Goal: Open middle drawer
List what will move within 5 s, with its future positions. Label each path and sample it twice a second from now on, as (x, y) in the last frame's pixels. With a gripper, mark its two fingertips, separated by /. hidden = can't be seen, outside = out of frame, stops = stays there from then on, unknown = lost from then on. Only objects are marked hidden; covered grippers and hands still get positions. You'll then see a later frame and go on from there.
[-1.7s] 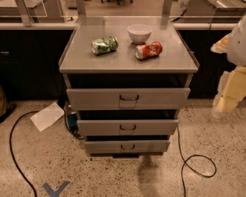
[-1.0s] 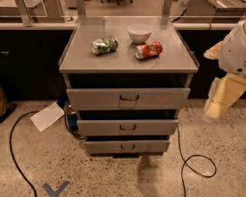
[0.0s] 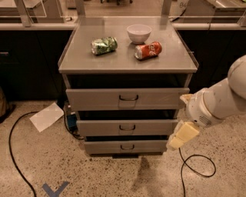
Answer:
robot gripper: (181, 97)/(170, 148) (179, 105)/(166, 152) (169, 112)/(157, 157) (155, 121)/(148, 163) (150, 126)/(144, 165) (148, 127)/(141, 164) (143, 125)/(136, 160) (138, 117)/(132, 150) (138, 115)/(131, 147) stops

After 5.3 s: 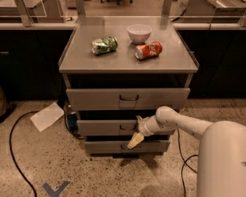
grey drawer with black handle: (127, 122) (127, 123) (127, 124) (127, 125) (127, 126) stops
robot gripper: (137, 117)/(129, 147) (137, 117)/(130, 147) (137, 118)/(130, 149) (137, 122)/(129, 152) (137, 125)/(128, 156) (135, 123)/(127, 154) (133, 120)/(126, 151) (132, 118)/(125, 149) (134, 121)/(126, 151) stops

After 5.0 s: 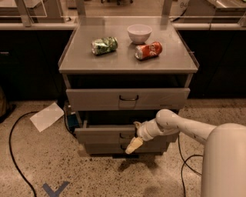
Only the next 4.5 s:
grey drawer with black handle: (127, 128) (127, 129) (127, 130) (127, 137) (127, 142) (127, 146) (128, 149) (127, 151) (127, 152) (128, 153)
robot gripper: (135, 123)/(127, 152) (136, 126)/(128, 155) (135, 127)/(128, 157) (138, 134)/(131, 164) (140, 142)/(132, 175) (141, 152)/(133, 187) (142, 158)/(133, 195) (141, 161)/(134, 195) (143, 163)/(136, 195) (144, 165)/(138, 195)

